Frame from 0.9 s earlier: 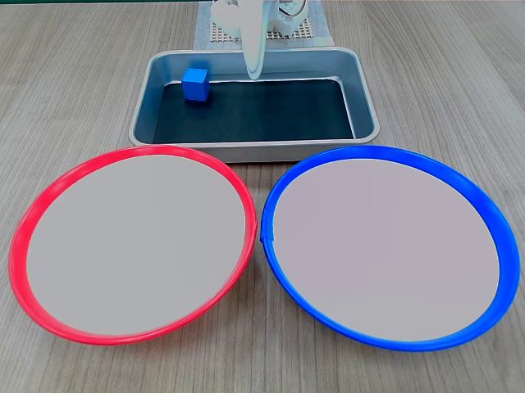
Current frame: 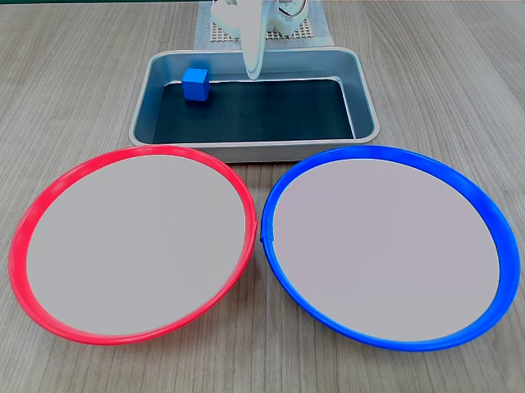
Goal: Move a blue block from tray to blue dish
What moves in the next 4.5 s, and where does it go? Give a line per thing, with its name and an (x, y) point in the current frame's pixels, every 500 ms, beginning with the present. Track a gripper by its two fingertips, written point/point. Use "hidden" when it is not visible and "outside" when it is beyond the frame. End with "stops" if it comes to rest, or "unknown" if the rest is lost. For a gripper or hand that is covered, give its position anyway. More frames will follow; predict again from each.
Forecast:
blue block: (195, 84) (195, 84) (195, 84) (195, 84) (199, 88) (249, 97) (351, 206) (390, 245) (398, 253) (398, 253)
white robot gripper: (251, 70)/(253, 78) (220, 49)/(224, 64) (188, 28)/(195, 49) (185, 72)/(194, 69) (194, 95)/(199, 82) (253, 104)/(248, 92) (347, 194)/(326, 175) (300, 116)/(296, 111) (248, 79)/(249, 85) (239, 70)/(240, 77)

